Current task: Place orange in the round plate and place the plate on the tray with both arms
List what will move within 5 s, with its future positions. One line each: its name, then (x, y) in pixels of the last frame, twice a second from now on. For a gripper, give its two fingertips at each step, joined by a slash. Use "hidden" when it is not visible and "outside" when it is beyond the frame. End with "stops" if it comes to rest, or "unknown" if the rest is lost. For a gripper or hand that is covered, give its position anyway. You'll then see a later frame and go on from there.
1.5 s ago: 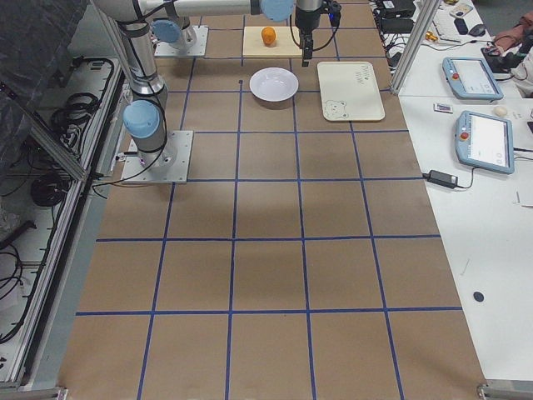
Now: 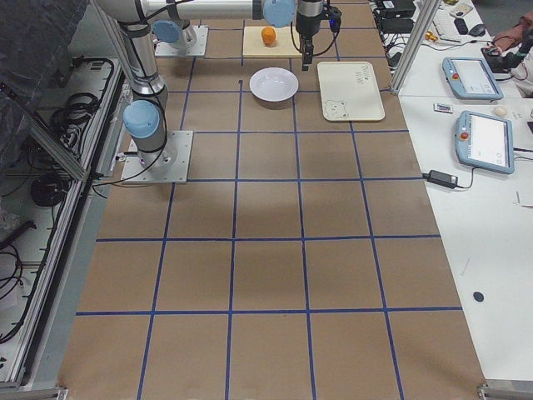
orange: (268, 35) (268, 35) (268, 35) (268, 35) (268, 35) (268, 35) (268, 35) (270, 36) (271, 51) (272, 66) (270, 78)
robot's left gripper: outside outside outside (269, 1)/(271, 11) (271, 19)/(274, 28) (270, 30)/(273, 40) (265, 34)/(268, 43) (271, 32)/(273, 40) (278, 40)/(280, 47) (273, 65)/(276, 73) (269, 79)/(272, 88)

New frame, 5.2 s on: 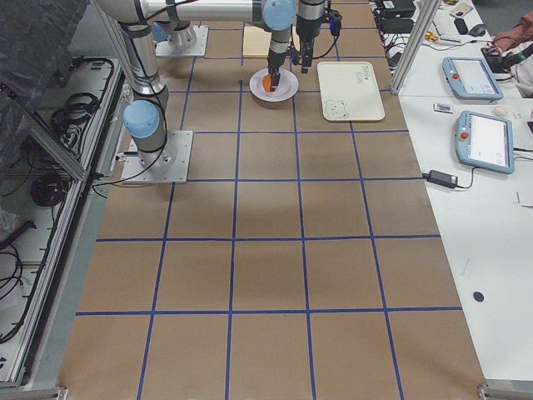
orange: (269, 82) (273, 82) (276, 82) (278, 82) (278, 82) (277, 82) (278, 81) (278, 79) (285, 77) (301, 73) (317, 70)
white round plate: (274, 84) (274, 84) (274, 84) (274, 84) (274, 84) (274, 84) (274, 83) (274, 82) (281, 80) (299, 77) (317, 74)
robot's left gripper: (268, 80)/(271, 90) (274, 67)/(278, 78) (279, 22)/(282, 32) outside/(276, 0) outside stops
robot's right gripper: (302, 56)/(304, 72) (302, 56)/(303, 74) (294, 61)/(294, 82) (286, 74)/(284, 95) (280, 80)/(278, 100) (275, 84)/(274, 103) (272, 84)/(270, 100) (271, 89)/(270, 94) (272, 90)/(271, 92) (276, 85)/(275, 87) (315, 82)/(314, 84)

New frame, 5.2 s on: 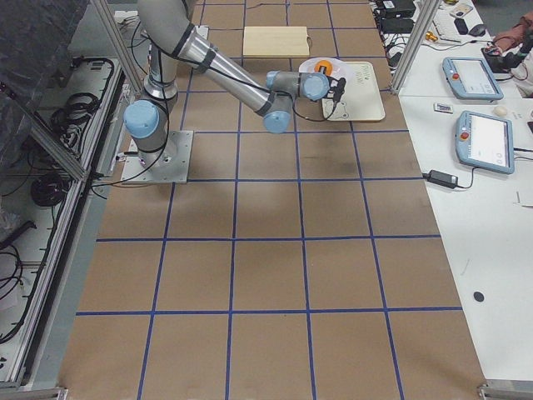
orange: (323, 68) (334, 68) (342, 69) (340, 75) (339, 80) (341, 82) (343, 85) stops
white round plate: (324, 72) (341, 72) (352, 73) (349, 80) (347, 84) stops
robot's right gripper: (334, 81)/(333, 83) (349, 77)/(349, 79) (346, 84)/(345, 86) (344, 90)/(344, 92) (352, 75)/(345, 90) (353, 60)/(344, 82) (320, 56)/(317, 75) (296, 48)/(293, 65) (292, 45)/(289, 61) (294, 41)/(293, 58) (302, 37)/(302, 54)

